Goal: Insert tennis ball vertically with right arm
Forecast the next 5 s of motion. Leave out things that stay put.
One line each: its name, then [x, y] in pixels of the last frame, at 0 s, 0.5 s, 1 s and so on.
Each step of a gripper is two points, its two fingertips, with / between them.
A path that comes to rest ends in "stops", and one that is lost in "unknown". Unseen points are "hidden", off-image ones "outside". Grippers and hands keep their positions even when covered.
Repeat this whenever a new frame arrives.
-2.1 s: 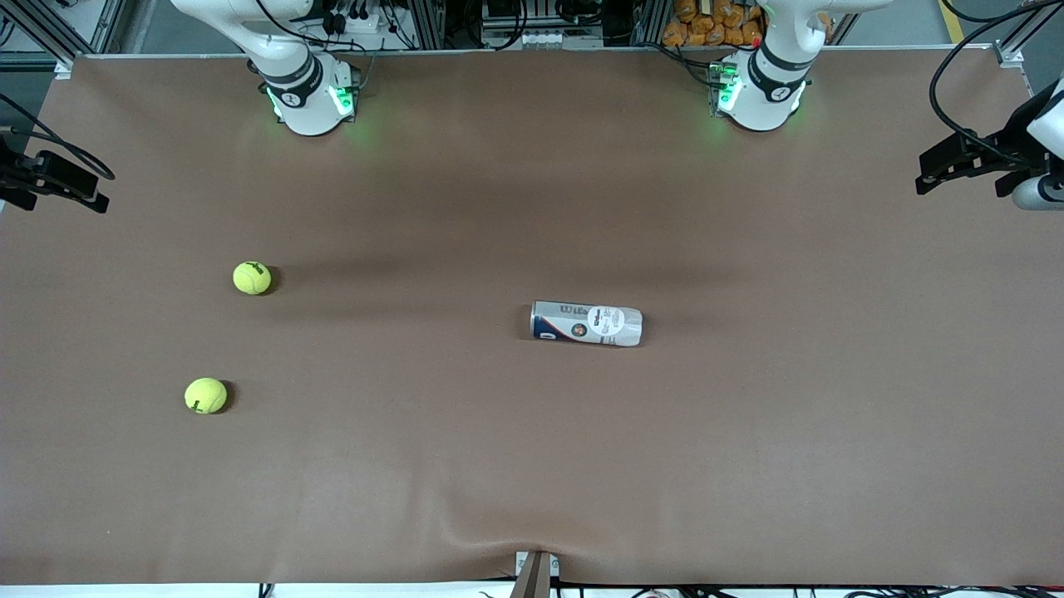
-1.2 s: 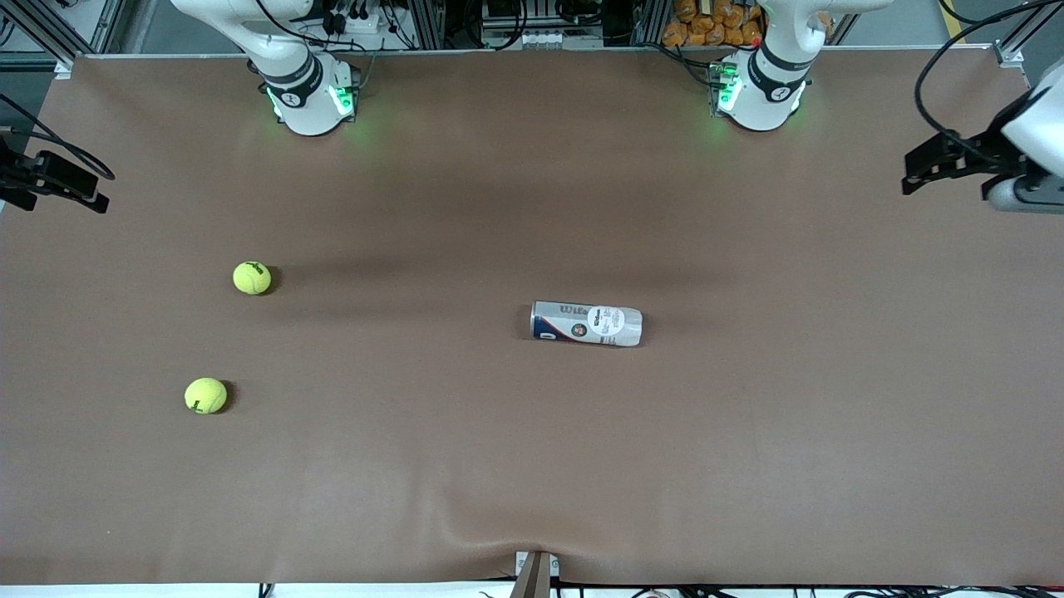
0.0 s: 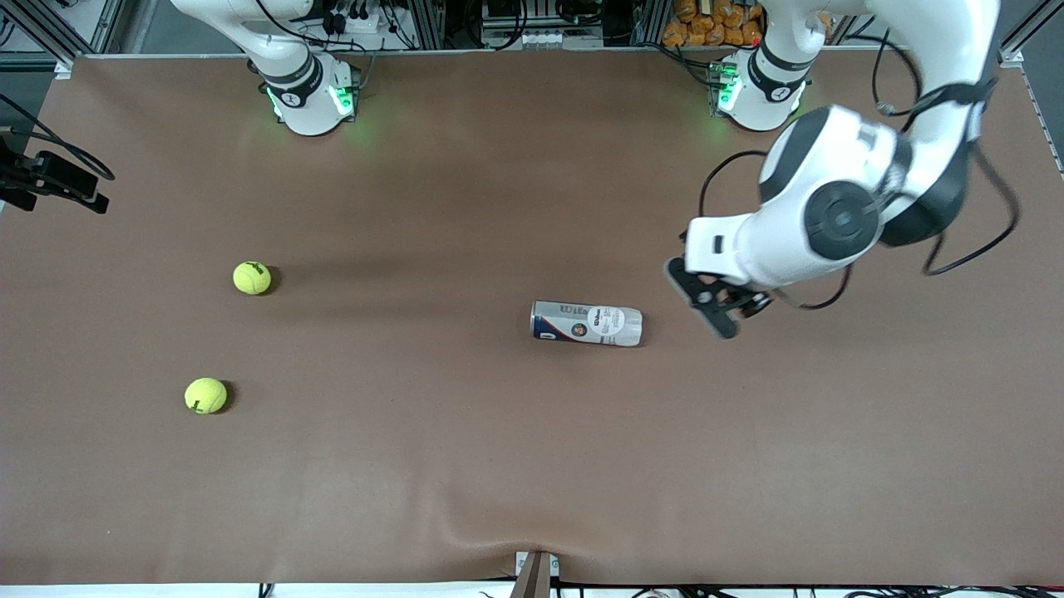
tennis ball can: [587, 324] [587, 324] [587, 324] [587, 324] [587, 324] [587, 324] [587, 324] [587, 324] [587, 324] [577, 326] [550, 327]
robot's left gripper: [688, 256]/[724, 299] [655, 288]/[667, 338] [618, 289]/[620, 337] [605, 300]/[605, 345] [602, 304]/[600, 348] [603, 304]/[599, 346] [597, 303]/[592, 345] [600, 305]/[595, 345] [597, 310]/[592, 340] [593, 315]/[590, 341] [557, 314]/[557, 345]
robot's right gripper: [38, 205]/[104, 207] [37, 205]/[104, 207] [38, 206]/[104, 208] [43, 226]/[108, 229] [13, 248]/[74, 257] [80, 318]/[137, 322] [153, 360]/[205, 362] [171, 325]/[218, 328] [209, 285]/[251, 288] [226, 273]/[267, 275] [228, 277]/[268, 278]

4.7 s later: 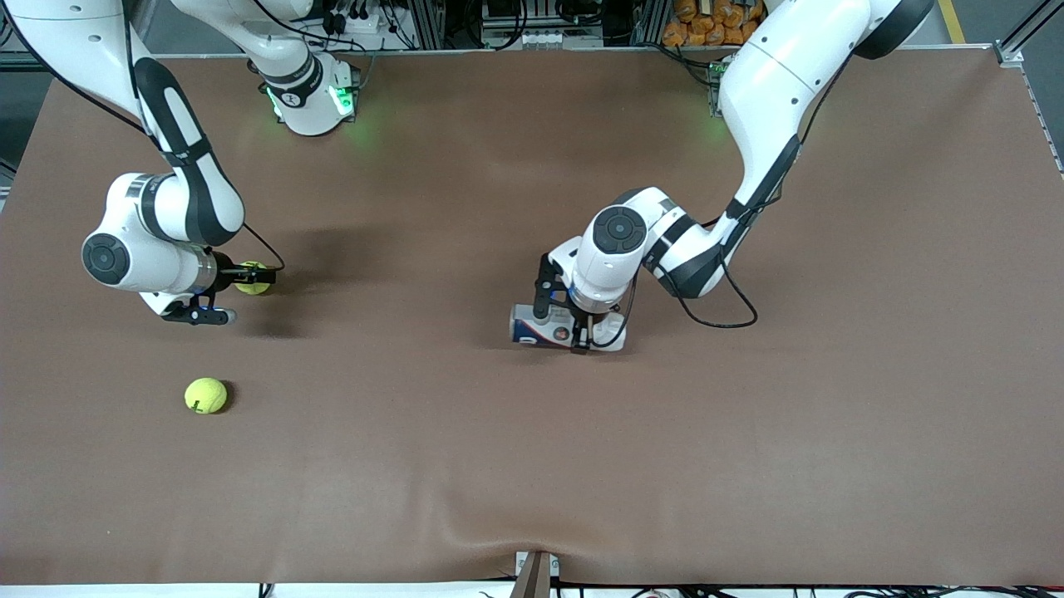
tennis ball can: [569, 329] [533, 325] [506, 323] [489, 324] [470, 316] [459, 306] [456, 303] stops
yellow tennis ball: [251, 277] [251, 277] [253, 277] [244, 283] [209, 297] [218, 302] [288, 294] [359, 286] [428, 281] [440, 286] [437, 288]
robot's left gripper: [578, 317]/[575, 346] [536, 310]/[537, 341] [515, 309]/[518, 343] [507, 319]/[509, 354] [474, 306]/[474, 341] [449, 289]/[447, 323] [436, 282]/[433, 313] [447, 289]/[445, 320] stops
robot's right gripper: [230, 274]/[270, 276] [228, 276]/[268, 278] [234, 274]/[273, 275] [238, 278]/[266, 280] [190, 292]/[221, 294] [185, 312]/[223, 310] [273, 303]/[312, 303] [346, 280]/[383, 284] [416, 271]/[450, 280] [425, 272]/[459, 283] [417, 272]/[458, 285]

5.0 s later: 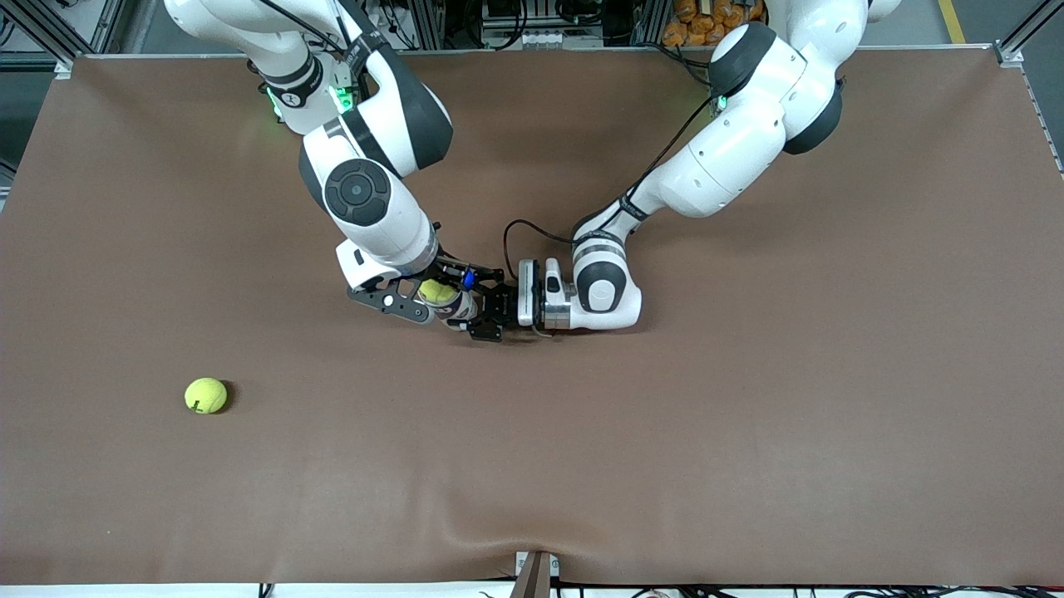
robot's right gripper: [418, 272]/[457, 285] [412, 270]/[459, 287] [345, 284]/[390, 307] [266, 302]/[315, 322] [171, 339]/[223, 346] [150, 375]/[197, 384] [174, 388]/[209, 413] [187, 381]/[222, 405] [191, 382]/[225, 405] [191, 389]/[221, 408] [193, 393]/[217, 408]

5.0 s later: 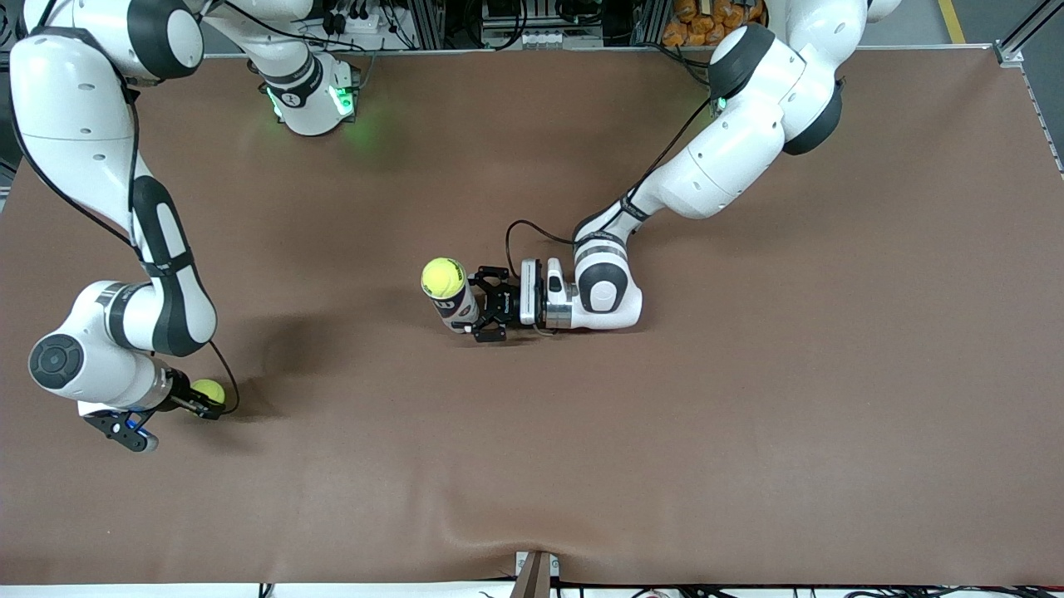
yellow tennis ball: [442, 277] [442, 277] [442, 277] [442, 277] [442, 277] [445, 284] [452, 298] [459, 309] stops
yellow tennis ball: [205, 397] [195, 392] [280, 343] [364, 295] [421, 269] [438, 273] [441, 279] [442, 284] [447, 290] stops
robot's right gripper: [192, 393]/[217, 408] [181, 389]/[208, 404] [208, 370]/[239, 382] [325, 302]/[358, 317] [412, 250]/[443, 268] [423, 250]/[453, 269] [425, 258]/[455, 277] [426, 267]/[455, 286] [419, 263]/[462, 290] [405, 270]/[447, 298] [317, 285]/[365, 308]

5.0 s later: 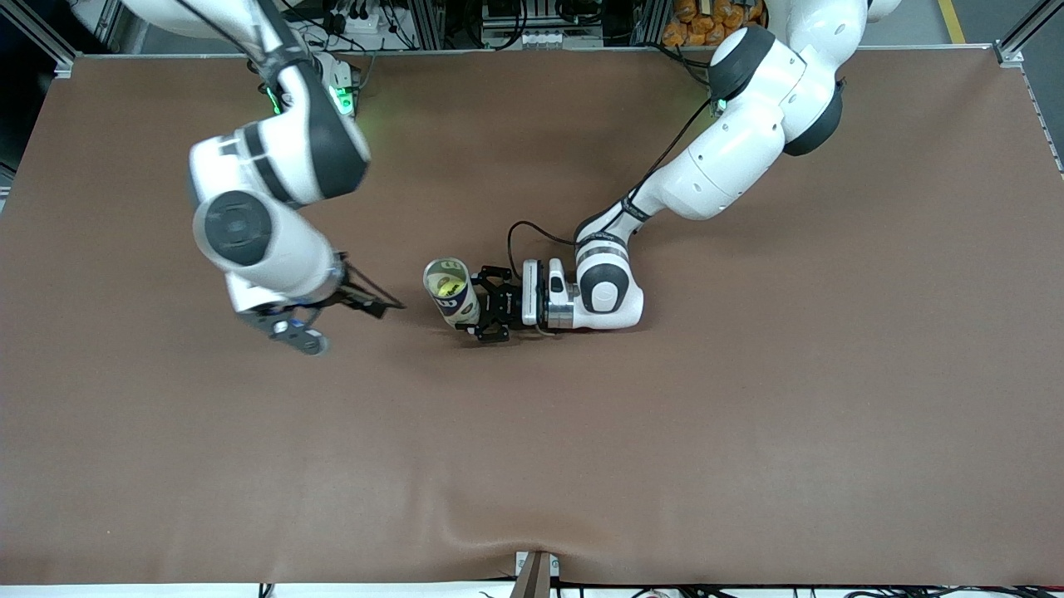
robot's left gripper: [457, 284]/[455, 326] [468, 291]/[467, 334] [491, 289]/[491, 332] [529, 281]/[526, 324] [618, 292]/[608, 338] [663, 304]/[652, 352] [697, 302]/[689, 350] [729, 283]/[733, 326] [776, 262]/[808, 298] [819, 217]/[875, 241] [888, 190]/[957, 206]
robot's right gripper: [326, 283]/[374, 307] [241, 286]/[294, 299] [168, 265]/[222, 270] [116, 239]/[174, 235] [65, 203]/[129, 198] [67, 186]/[133, 187] [57, 186]/[123, 187] [52, 194]/[119, 196] stops

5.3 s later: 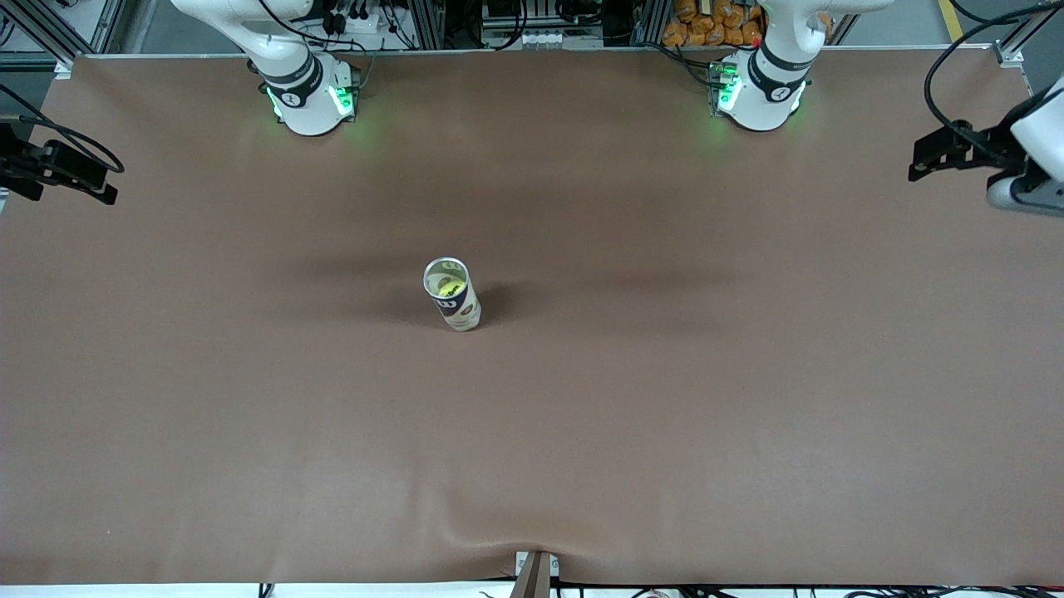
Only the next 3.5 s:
robot's left gripper: [912, 177]/[985, 188] [906, 179]/[978, 184] [912, 192]/[984, 196] [919, 193]/[990, 191] [923, 192]/[994, 189] stops

